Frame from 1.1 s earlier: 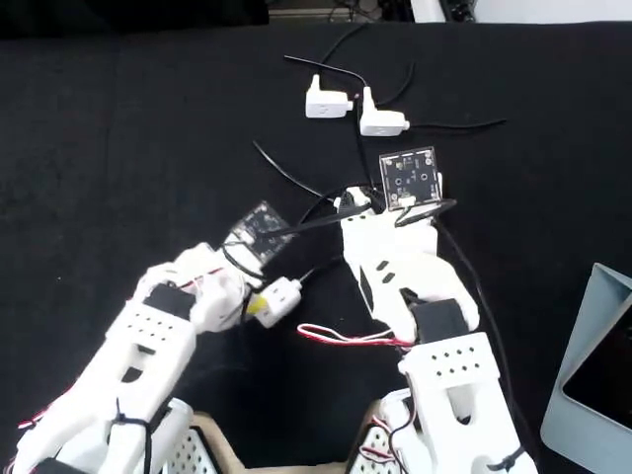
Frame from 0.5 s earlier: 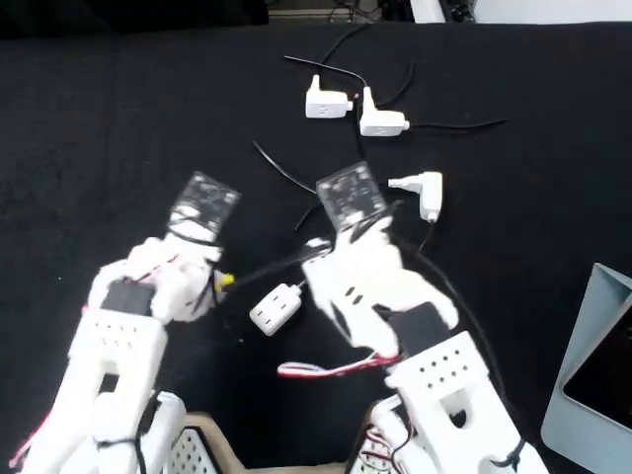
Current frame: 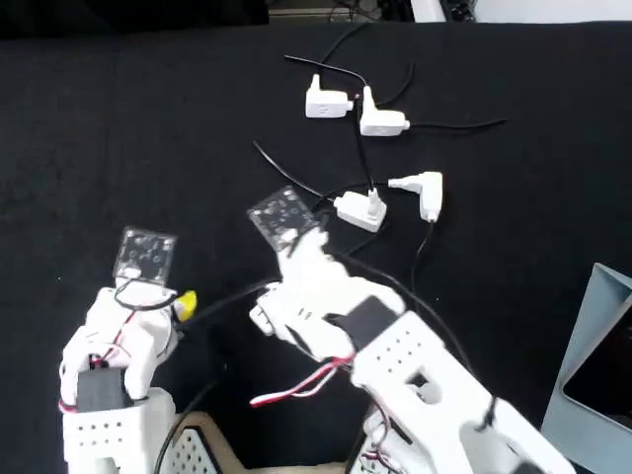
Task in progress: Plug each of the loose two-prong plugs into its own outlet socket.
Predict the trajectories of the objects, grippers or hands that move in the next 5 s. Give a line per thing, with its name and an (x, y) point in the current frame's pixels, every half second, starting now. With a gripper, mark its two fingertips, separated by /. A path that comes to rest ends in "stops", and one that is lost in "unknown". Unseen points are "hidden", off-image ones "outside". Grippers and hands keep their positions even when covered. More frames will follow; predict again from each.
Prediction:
white outlet socket with black cord: (275, 308) hidden hidden hidden hidden hidden hidden (309, 164) stops
white outlet socket with inserted plug: (361, 209) (361, 209) (361, 209) (361, 209) (363, 204) (365, 194) hidden hidden (366, 181) stops
left gripper: (193, 293)/(151, 291) (176, 285)/(133, 289) (176, 285)/(133, 289) (176, 285)/(133, 289) (176, 286)/(134, 290) (177, 287)/(134, 290) (176, 287)/(134, 290) (176, 286)/(133, 290) (120, 262)/(102, 271) (120, 268)/(104, 274) (131, 280)/(118, 282)
right gripper: (281, 277)/(292, 288) (273, 283)/(283, 295) (272, 291)/(283, 302) (271, 298)/(283, 309) (279, 267)/(291, 277) (293, 209)/(306, 220) (302, 174)/(323, 179) (308, 155)/(342, 150) (337, 227)/(366, 218) (343, 249)/(378, 248) (349, 278)/(383, 279)

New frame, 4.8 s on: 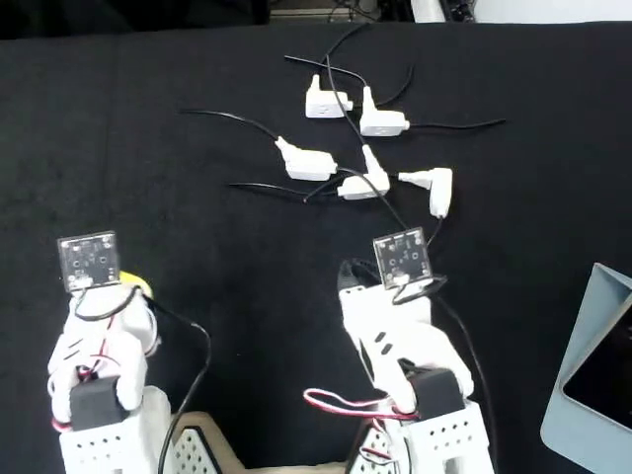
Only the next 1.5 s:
left gripper: (120, 273)/(105, 276) (146, 292)/(139, 292) stops
right gripper: (347, 263)/(385, 266) (354, 302)/(379, 299) (359, 317)/(380, 310) (359, 317)/(380, 310)

